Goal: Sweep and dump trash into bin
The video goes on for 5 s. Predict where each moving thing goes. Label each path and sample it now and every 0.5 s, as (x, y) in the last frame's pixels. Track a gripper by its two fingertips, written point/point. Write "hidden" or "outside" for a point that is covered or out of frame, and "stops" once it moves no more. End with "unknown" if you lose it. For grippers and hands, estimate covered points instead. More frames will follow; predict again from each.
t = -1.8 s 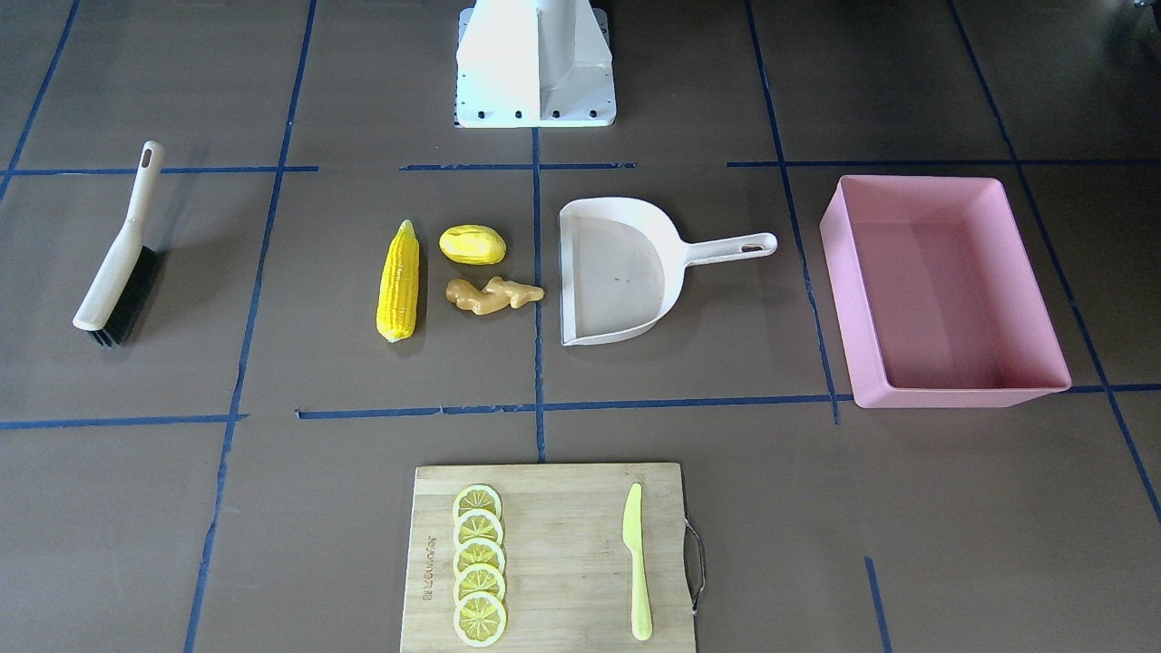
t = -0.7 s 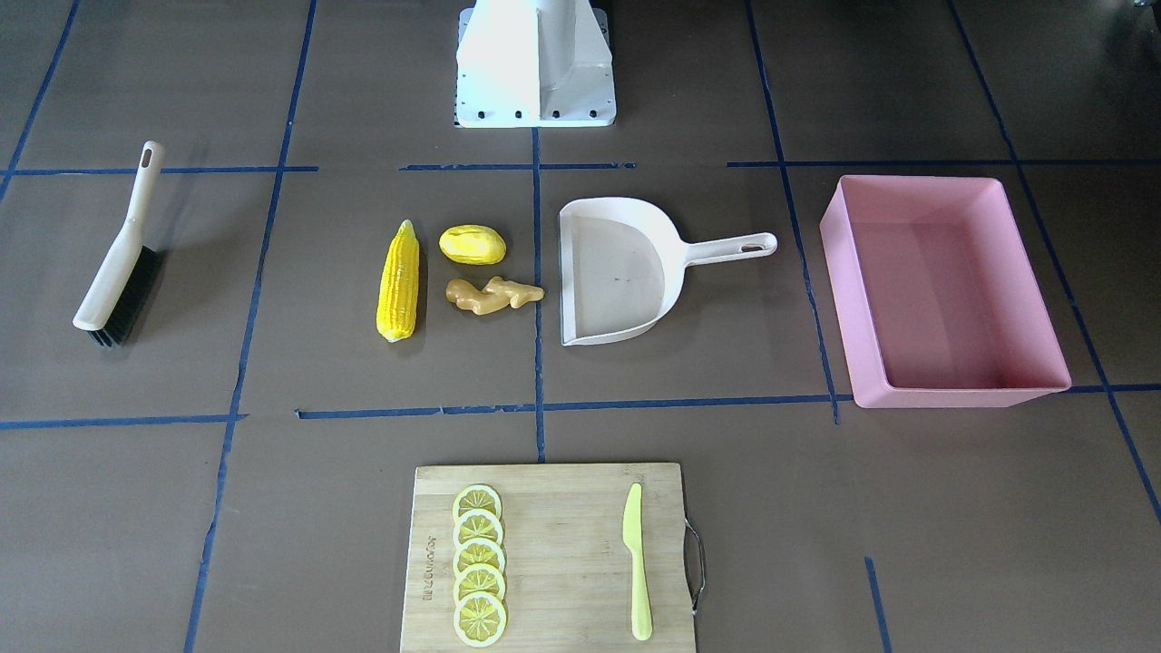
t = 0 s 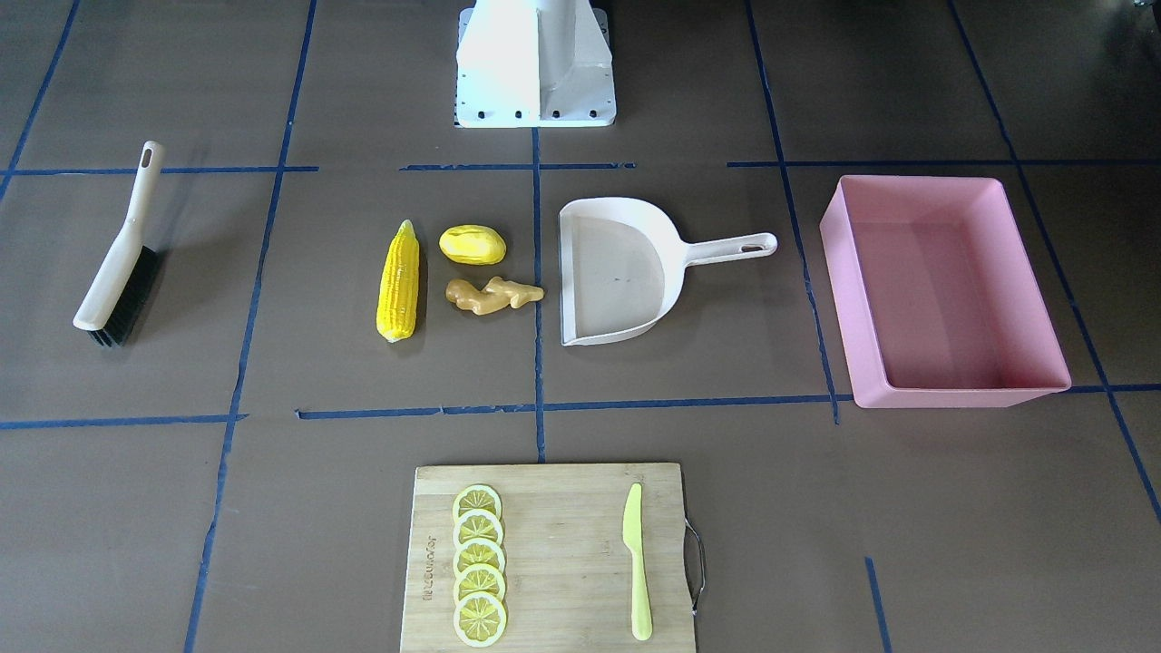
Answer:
robot's left gripper: outside outside/(1135, 262) outside/(1077, 285) (1092, 313)/(1008, 277) (1001, 311)/(928, 269) (972, 311)/(902, 267) (964, 312)/(895, 268) (960, 313)/(892, 269) (956, 317)/(888, 272) (949, 317)/(881, 271) (890, 292)/(833, 238)
robot's right gripper: outside outside outside (6, 237)/outside (96, 228)/(26, 223) (150, 215)/(90, 210) (165, 215)/(108, 206) (173, 216)/(116, 206) (173, 216)/(130, 207) (160, 212)/(144, 209) (164, 206)/(148, 203)

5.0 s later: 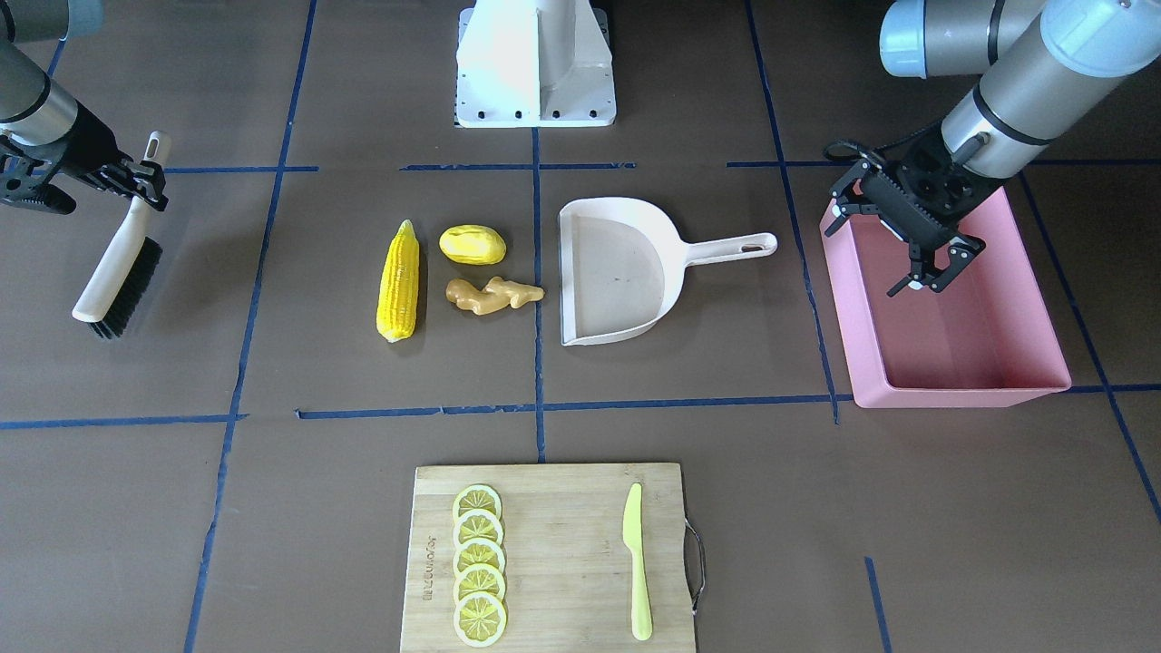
white hand brush with black bristles: (123, 252) (132, 252) (139, 251) (144, 249) (148, 247) (149, 247) (149, 247) (149, 247) (149, 247) (149, 247) (188, 244)
robot's left gripper: (888, 290)/(832, 235) (836, 258)/(806, 198) (757, 264)/(744, 210) (735, 278)/(725, 225) (740, 286)/(729, 234) (741, 287)/(730, 234) (739, 283)/(729, 231) (742, 277)/(732, 227) (739, 271)/(731, 236) (734, 263)/(730, 245) (731, 262)/(727, 244)
robot's right gripper: (165, 205)/(149, 203) (170, 204)/(154, 202) (182, 201)/(166, 200) (186, 200)/(170, 198) (188, 197)/(172, 196) (189, 196)/(173, 195) (190, 196)/(174, 195) (189, 197)/(173, 195) (188, 197)/(172, 196) (189, 197)/(173, 196) (200, 198)/(184, 197)

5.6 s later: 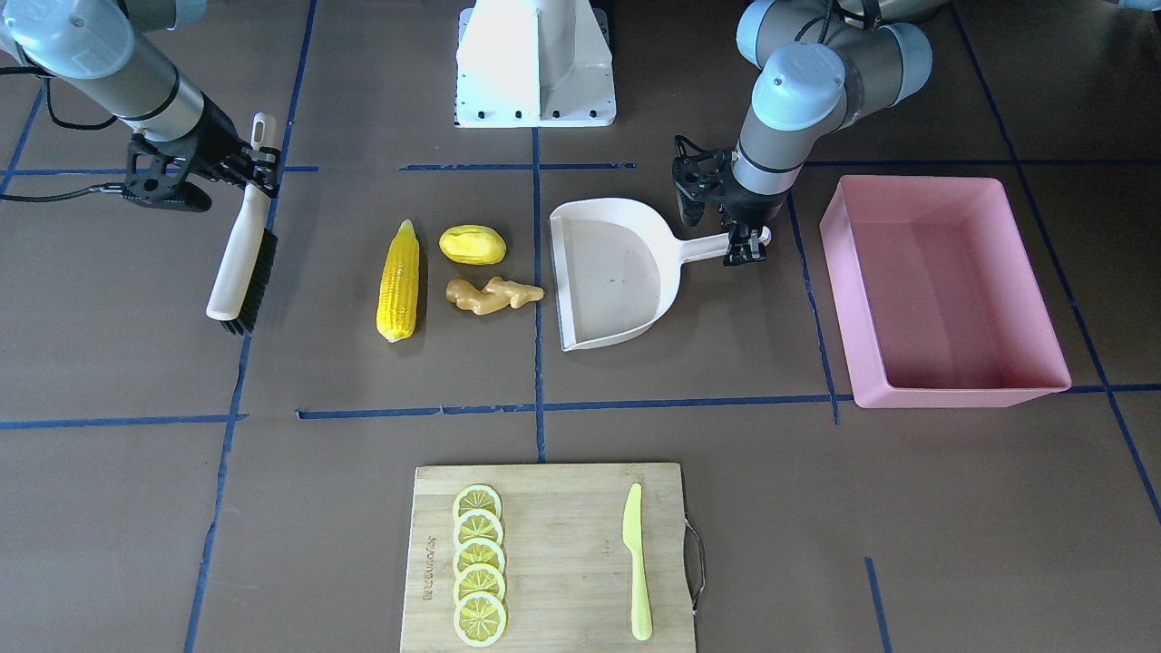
white hand brush with black bristles: (245, 241) (294, 233) (321, 243) (345, 254) (369, 266) (405, 256) (443, 242) (472, 232) (486, 229) stops
yellow corn cob: (399, 283) (399, 283) (402, 282) (405, 282) (408, 281) (437, 273) (473, 262) (501, 255) (512, 253) stops
yellow oval potato: (472, 245) (472, 245) (472, 245) (472, 245) (472, 245) (490, 240) (512, 235) (527, 228) (533, 225) (532, 219) (528, 209)
tan ginger root: (492, 296) (492, 296) (492, 296) (492, 296) (492, 296) (511, 294) (535, 293) (549, 295) (555, 297) (556, 287) (553, 271)
robot's right gripper: (275, 193)/(258, 191) (323, 178)/(304, 175) (335, 184)/(316, 181) (344, 206)/(326, 203) (377, 215)/(359, 213) (412, 207)/(395, 206) (446, 192)/(429, 193) (471, 182)/(454, 183) (485, 177)/(468, 178) stops

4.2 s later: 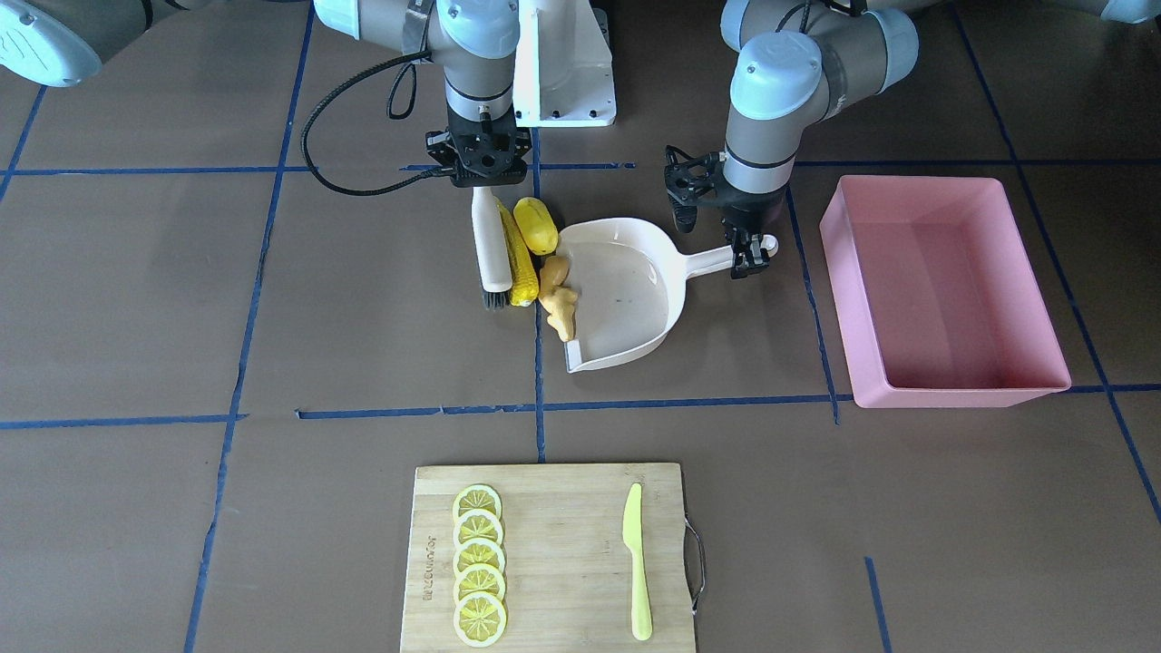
white hand brush with black bristles: (490, 229) (489, 229) (491, 226) (502, 220) (512, 213) (527, 214) (546, 219) (565, 225) (572, 226) (564, 221) (530, 222)
white dustpan: (635, 288) (630, 269) (625, 253) (622, 244) (618, 235) (616, 231) (616, 231) (615, 232) (609, 232) (598, 231) (591, 221)
yellow corn cob: (515, 252) (515, 252) (518, 250) (528, 245) (538, 240) (548, 236) (560, 234) (571, 232) (571, 230) (560, 230) (554, 220)
yellow oval potato: (535, 225) (531, 215) (530, 206) (537, 197) (543, 187) (552, 184) (562, 187) (573, 189) (573, 189) (560, 186) (554, 174)
tan ginger root: (557, 298) (555, 281) (556, 268) (565, 261) (574, 254) (587, 246) (603, 237) (619, 228) (622, 223) (609, 222) (603, 213)
robot's left gripper: (739, 276)/(734, 258) (736, 270)/(731, 252) (726, 239)/(722, 221) (723, 228)/(719, 210) (719, 224)/(715, 206) (717, 223)/(714, 206) (716, 223)/(713, 206) (716, 223)/(713, 206) (715, 225)/(712, 207) (698, 232)/(696, 214) (687, 225)/(686, 207)
robot's right gripper: (489, 178)/(472, 179) (493, 176)/(476, 177) (487, 179)/(470, 180) (487, 179)/(471, 180) (506, 166)/(489, 167) (541, 164)/(525, 166) (580, 173)/(564, 174) (584, 177)/(567, 178) (580, 175)/(563, 177) (575, 169)/(558, 170) (555, 156)/(537, 157)

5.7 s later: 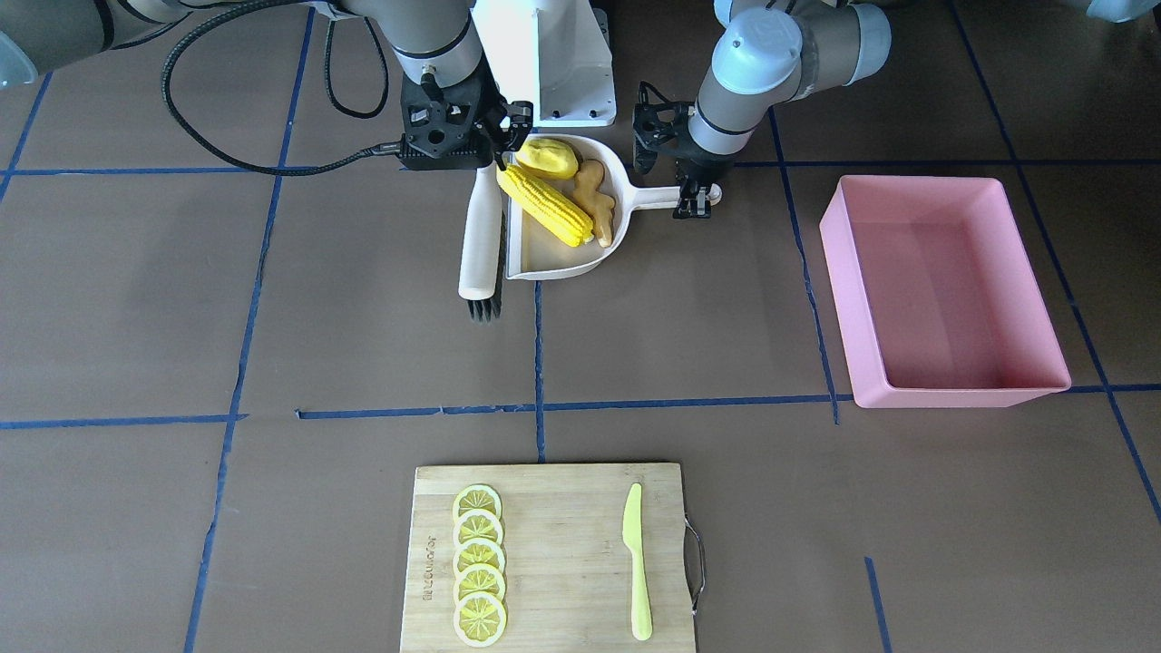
white hand brush with black bristles: (483, 223) (455, 227) (428, 231) (401, 236) (345, 230) (288, 223) (259, 223) (213, 220) (165, 216) (125, 211) (85, 207)
white dustpan: (580, 205) (594, 198) (608, 192) (621, 185) (720, 185) (825, 185) (955, 200) (1045, 222) (1078, 234) stops
yellow corn cob: (546, 205) (557, 197) (568, 190) (580, 182) (686, 185) (800, 189) (929, 205) (1027, 227) (1062, 239) (1051, 239) (1040, 239)
yellow oval potato: (546, 158) (554, 148) (563, 139) (571, 129) (665, 125) (765, 122) (887, 141) (977, 167) (1011, 185) stops
tan ginger root: (593, 200) (606, 192) (619, 184) (632, 176) (727, 172) (827, 167) (949, 181) (1043, 199) (1086, 210) (1091, 208) (1097, 207)
robot's left gripper: (681, 216)/(679, 198) (681, 215)/(680, 196) (694, 213)/(691, 193) (733, 188)/(727, 167) (817, 183)/(807, 161) (942, 170)/(928, 147) (1063, 171)/(1046, 149) outside/(1146, 170) outside outside outside
robot's right gripper: (505, 165)/(485, 166) (481, 176)/(462, 176) (455, 171)/(435, 172) (431, 175)/(410, 175) (359, 168)/(338, 168) (319, 164)/(297, 164) (300, 169)/(278, 169) (249, 163)/(227, 163) (185, 160)/(163, 161) (123, 155)/(101, 156) (105, 148)/(84, 149)

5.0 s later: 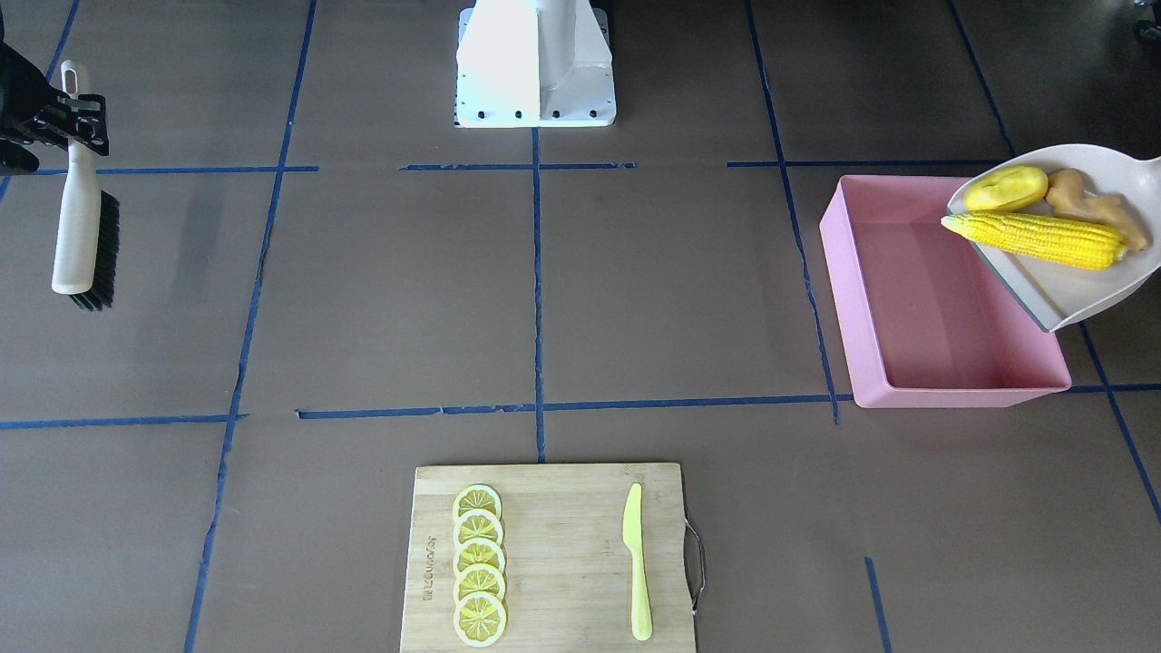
white hand brush with black bristles: (83, 207) (85, 207) (83, 218) (74, 253) (69, 285) (92, 282) (115, 280) (129, 274) stops
white dustpan: (1081, 229) (1091, 231) (1093, 231) (1079, 227) (1061, 221) (996, 198) (932, 175) (888, 172) (822, 192) (747, 218) (673, 244)
yellow corn cob: (1039, 239) (977, 306) (937, 354) (947, 366) (956, 377) stops
yellow oval potato: (1005, 190) (924, 218) (869, 236) (871, 235) (873, 234) hidden hidden hidden hidden hidden (873, 234)
tan ginger root: (1097, 207) (978, 259) (898, 294) stops
robot's left gripper: outside outside outside outside outside (1123, 136)/(1107, 116) (1073, 129)/(1056, 109) (1038, 135)/(1021, 115) (949, 155)/(938, 133) (849, 204)/(843, 183) (784, 243)/(781, 223)
robot's right gripper: (105, 148)/(84, 149) (106, 148)/(85, 149) (105, 152)/(84, 154) (93, 198)/(73, 199) (109, 233)/(91, 232) (136, 233)/(119, 233) (148, 230)/(131, 230) (163, 229)/(120, 229) (130, 237)/(66, 236) (68, 249)/(1, 246) (56, 257)/outside

